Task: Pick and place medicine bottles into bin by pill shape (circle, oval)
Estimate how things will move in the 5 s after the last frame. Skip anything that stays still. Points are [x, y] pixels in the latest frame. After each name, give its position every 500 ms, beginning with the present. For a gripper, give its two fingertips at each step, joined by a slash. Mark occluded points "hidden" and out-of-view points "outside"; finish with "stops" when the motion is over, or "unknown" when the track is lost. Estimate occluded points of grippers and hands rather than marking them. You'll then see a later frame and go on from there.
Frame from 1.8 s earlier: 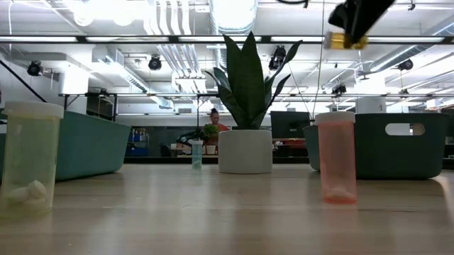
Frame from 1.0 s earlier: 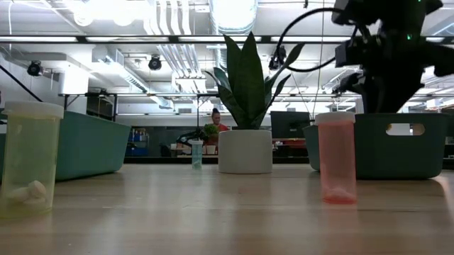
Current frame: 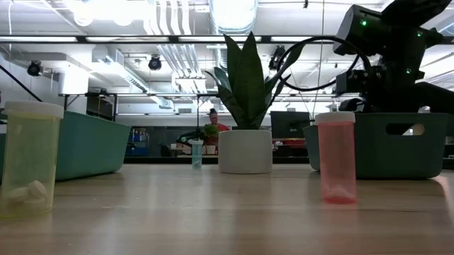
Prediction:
robot's left gripper: outside outside outside outside [208, 3]/outside outside outside outside outside [30, 64]/outside [64, 118]/outside
robot's right gripper: [366, 165]/[359, 163] [364, 163]/[354, 161] [351, 133]/[343, 133] [349, 82]/[342, 86] [317, 28]/[311, 34] [299, 1]/[294, 5] outside outside outside outside outside

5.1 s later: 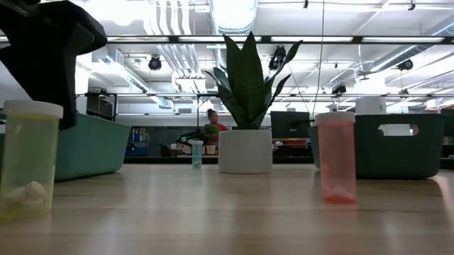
yellow bottle with white pills: [29, 159] [29, 159] [76, 76] [206, 0] [259, 0] hidden hidden hidden hidden hidden hidden
robot's left gripper: [67, 122]/outside [58, 128]/[22, 129] [87, 63]/[69, 51] outside outside outside outside outside outside outside outside

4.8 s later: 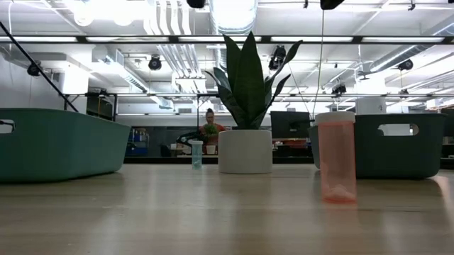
yellow bottle with white pills: hidden hidden hidden hidden [284, 10] [284, 9] [284, 8] [305, 33] [327, 66] [348, 110] hidden
robot's left gripper: outside outside outside outside [285, 10]/[289, 4] [285, 8]/[289, 3] [285, 7]/[290, 1] [281, 10]/outside outside outside outside
robot's right gripper: outside outside outside outside outside/[292, 6] outside/[275, 4] outside/[275, 0] outside/[277, 5] [317, 62]/[318, 64] [343, 120]/[349, 121] [346, 131]/[352, 131]

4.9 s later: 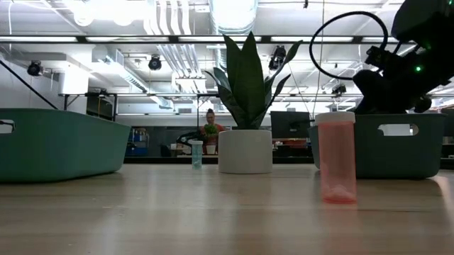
robot's left gripper: outside outside outside outside outside outside outside outside outside [46, 7]/outside [122, 44]/[121, 36]
robot's right gripper: [346, 129]/[352, 129] [344, 140]/[351, 139] [337, 129]/[347, 130] [327, 88]/[331, 89] [326, 47]/[329, 50] [328, 50]/[330, 54] [322, 47]/[325, 51] stops

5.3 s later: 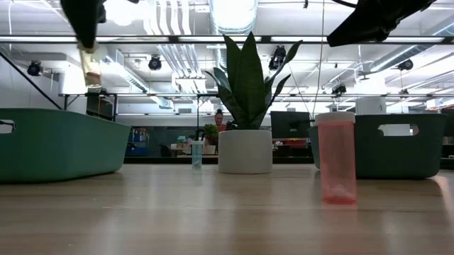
yellow bottle with tan pills: [90, 63] [54, 103] hidden hidden hidden hidden hidden hidden hidden hidden hidden
robot's left gripper: [88, 52]/[88, 48] [52, 87]/[52, 87] [45, 111]/[44, 111] [42, 128]/[41, 130] [43, 130]/[42, 132] [48, 118]/[47, 119] [116, 76]/[114, 67] outside outside outside outside
robot's right gripper: [323, 50]/[325, 53] [323, 51]/[325, 54] [323, 51]/[325, 54] [323, 51]/[325, 54] [323, 51]/[325, 54] [323, 51]/[325, 54] [323, 51]/[326, 55] [319, 23]/[316, 37] [318, 29]/[313, 42] [356, 36]/[343, 52] [352, 75]/[336, 84]

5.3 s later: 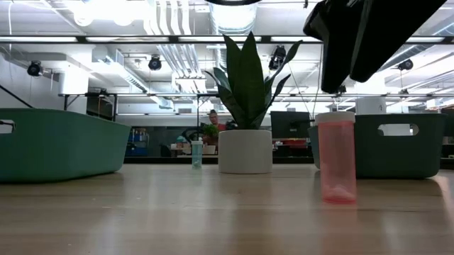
pink pill bottle: [337, 158] [337, 158] [336, 157] [334, 140] [329, 73] [346, 73] hidden hidden hidden hidden hidden
robot's right gripper: [347, 103]/[323, 110] [340, 142]/[313, 142] [334, 158]/[314, 158] [325, 148]/[313, 149] [323, 71]/[317, 77] [342, 77]/[339, 78] [347, 122]/[347, 121] [344, 134]/[344, 133] [345, 146]/[344, 144] [345, 148]/[343, 145] [345, 136]/[344, 134]

